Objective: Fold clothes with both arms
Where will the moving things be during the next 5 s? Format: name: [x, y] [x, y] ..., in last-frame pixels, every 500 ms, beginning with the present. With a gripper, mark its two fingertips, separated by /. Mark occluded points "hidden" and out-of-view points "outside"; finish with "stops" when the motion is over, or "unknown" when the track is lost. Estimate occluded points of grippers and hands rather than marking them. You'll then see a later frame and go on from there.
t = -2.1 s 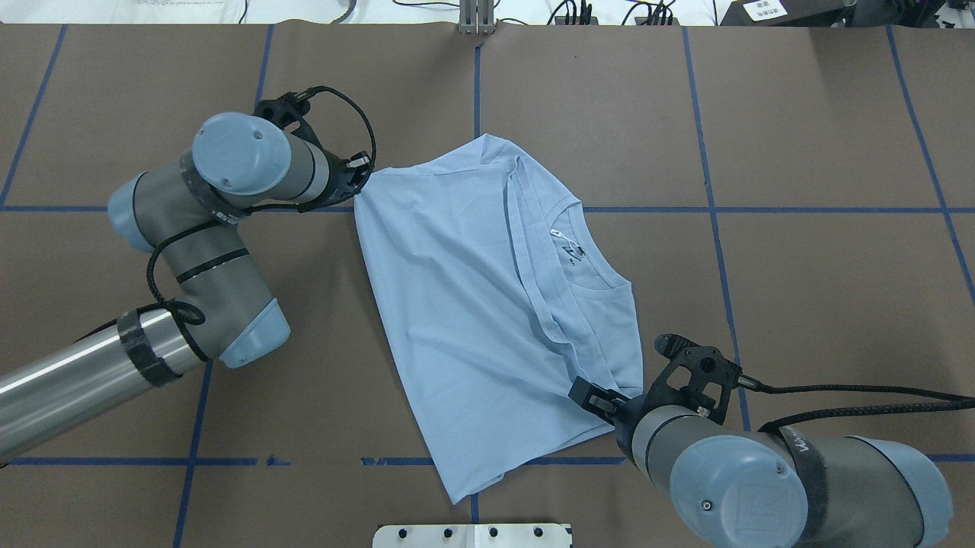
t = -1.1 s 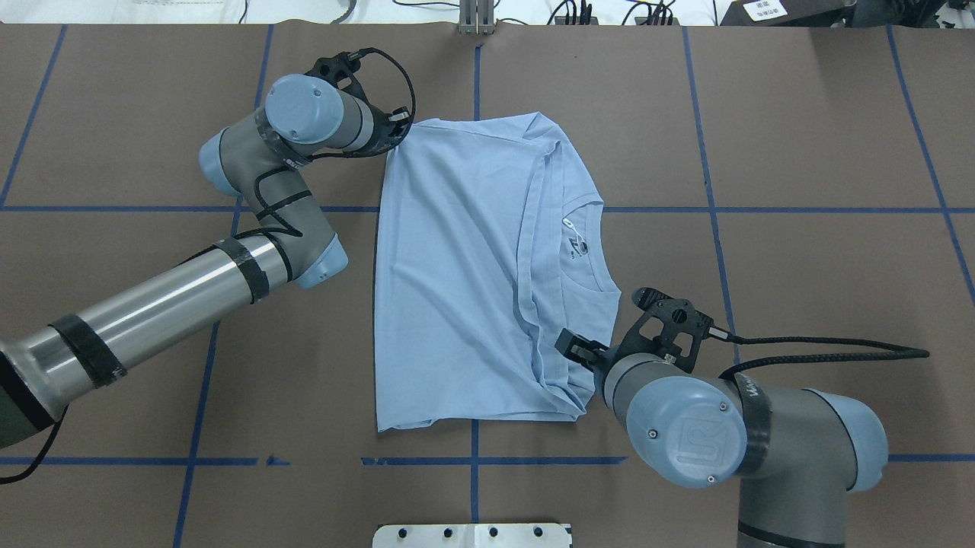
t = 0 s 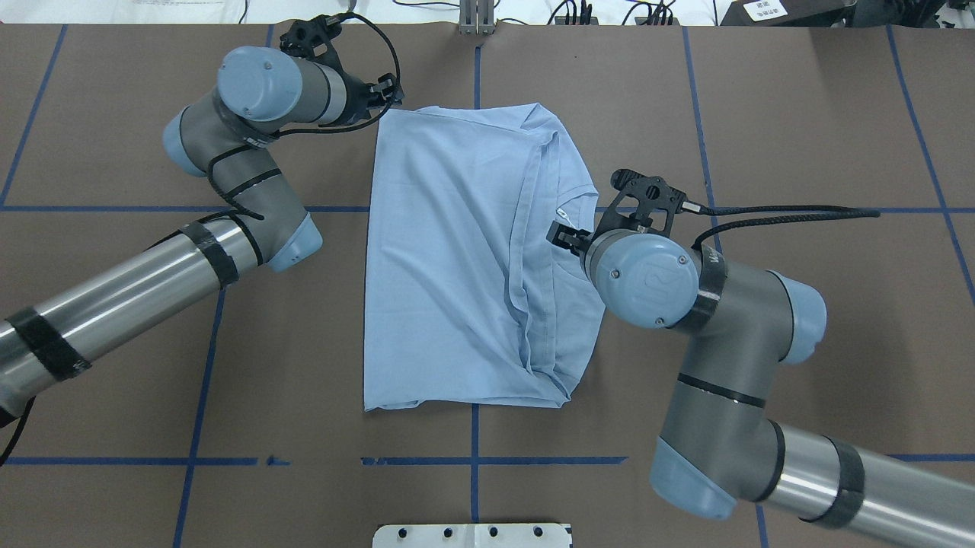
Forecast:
light blue T-shirt: [474, 259] [474, 259] [474, 259] [474, 259] [474, 259] [474, 259] [475, 259] [479, 257] [485, 251] [491, 244] [494, 242]
robot's left gripper: [371, 113]/[397, 102] [340, 121]/[374, 103] [332, 124]/[368, 105] [331, 124]/[367, 105] [330, 123]/[366, 103] [331, 123]/[366, 103] [331, 124]/[366, 105] [330, 127]/[366, 108] [330, 132]/[366, 114] [334, 142]/[369, 122] [335, 143]/[370, 123]
robot's right gripper: [568, 235]/[623, 258] [550, 172]/[599, 193] [543, 130]/[589, 152] [534, 117]/[575, 137] [537, 129]/[568, 144] [547, 138]/[555, 142] [552, 134]/[552, 134] [565, 99]/[565, 99] [580, 98]/[580, 98] [598, 99]/[599, 99] [591, 101]/[610, 108]

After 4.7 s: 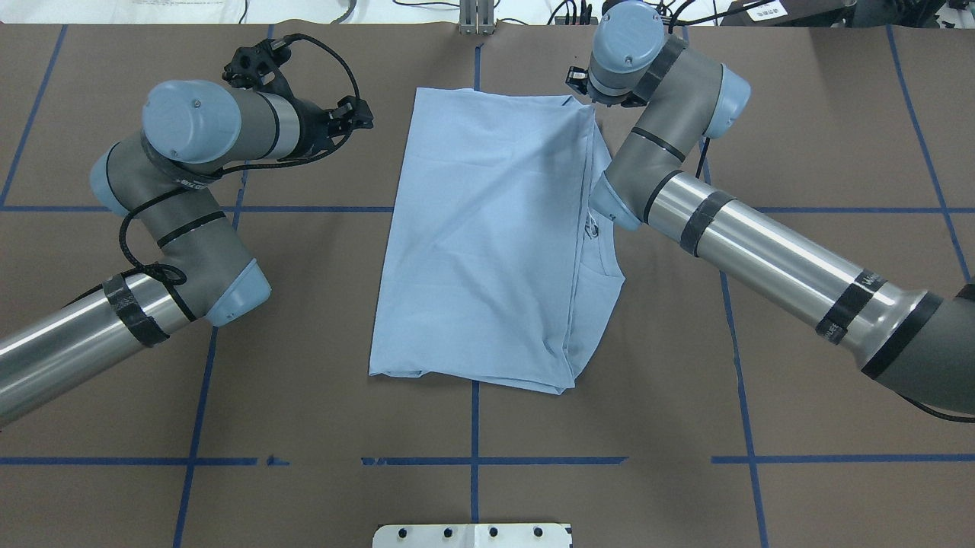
robot's left gripper: [334, 143]/[369, 123] [335, 142]/[371, 123] [343, 143]/[378, 124] [332, 172]/[366, 154] [325, 175]/[360, 156] [325, 175]/[360, 156] [325, 174]/[360, 156] [325, 174]/[360, 156] [324, 175]/[358, 156] [321, 186]/[355, 166] [362, 293]/[398, 272]
robot's right gripper: [597, 98]/[604, 100] [591, 125]/[615, 135] [570, 237]/[603, 260] [549, 332]/[587, 360] [548, 345]/[586, 373] [551, 348]/[589, 375] [555, 351]/[586, 375] [552, 351]/[583, 375] [561, 353]/[575, 364] [565, 355]/[567, 357] [575, 356]/[577, 358]

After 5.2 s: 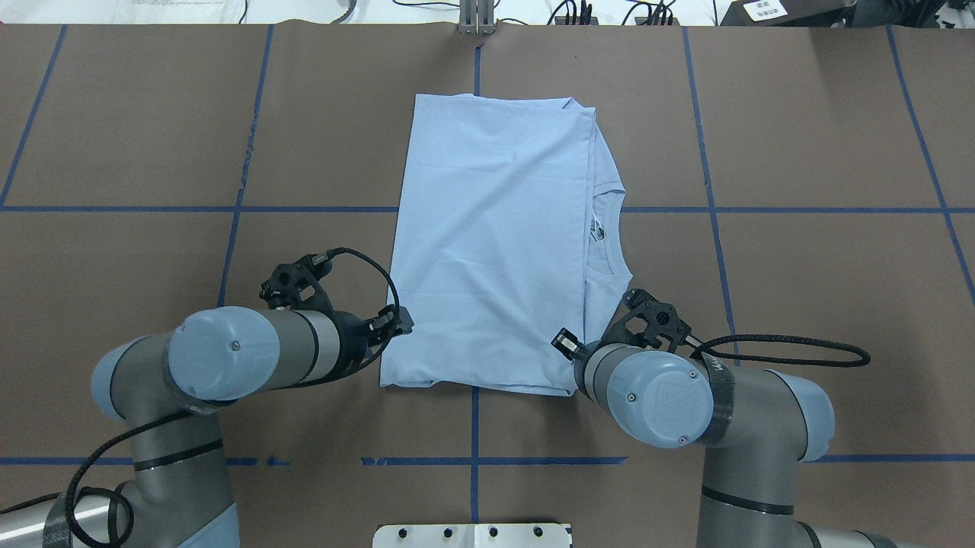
light blue T-shirt: [501, 247] [501, 247] [501, 247] [501, 247] [499, 254] [494, 299] [494, 334] [494, 301] [494, 286] [494, 271] [494, 265]
robot's left gripper: [370, 342]/[407, 321] [378, 382]/[412, 363] [379, 393]/[411, 376] [390, 388]/[400, 383] [394, 377]/[395, 376] [398, 431]/[398, 431] [408, 458]/[409, 458] [391, 362]/[391, 361] [397, 286]/[398, 286] [396, 200]/[398, 199] [349, 141]/[377, 132]
robot's right gripper: [578, 358]/[581, 360] [579, 359]/[581, 361] [579, 359]/[581, 361] [579, 359]/[582, 361] [576, 360]/[578, 361] [561, 414]/[563, 416] [574, 446]/[577, 448] [575, 358]/[578, 360] [567, 280]/[570, 282] [563, 232]/[568, 234] [570, 140]/[609, 155]

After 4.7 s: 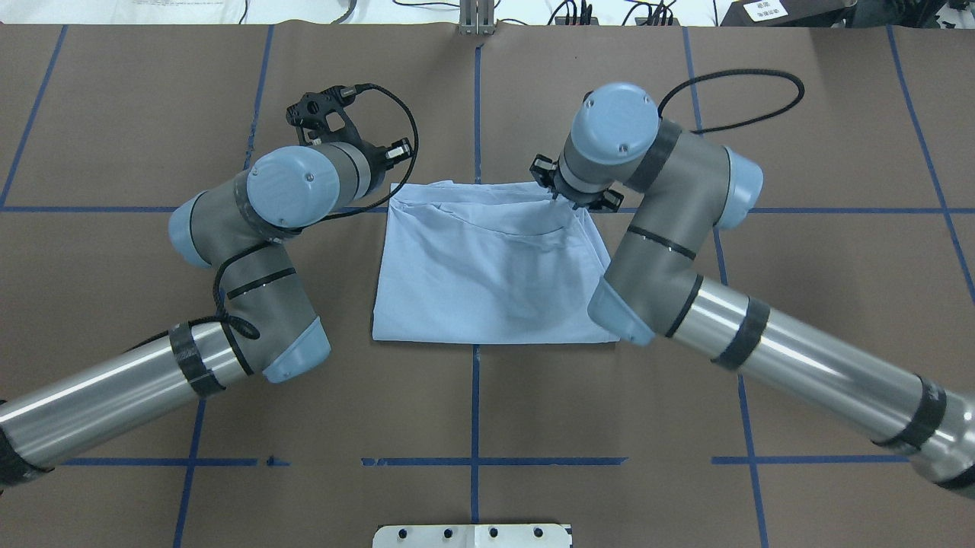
robot's left gripper: [379, 166]/[397, 159] [342, 144]/[372, 134] [282, 158]/[313, 153] [91, 117]/[124, 126] outside outside outside outside outside outside outside
robot's right gripper: [559, 197]/[575, 205] [580, 126]/[629, 145] [676, 126]/[729, 140] [796, 138]/[853, 142] [904, 163]/[961, 168] [952, 177]/outside outside outside outside outside outside

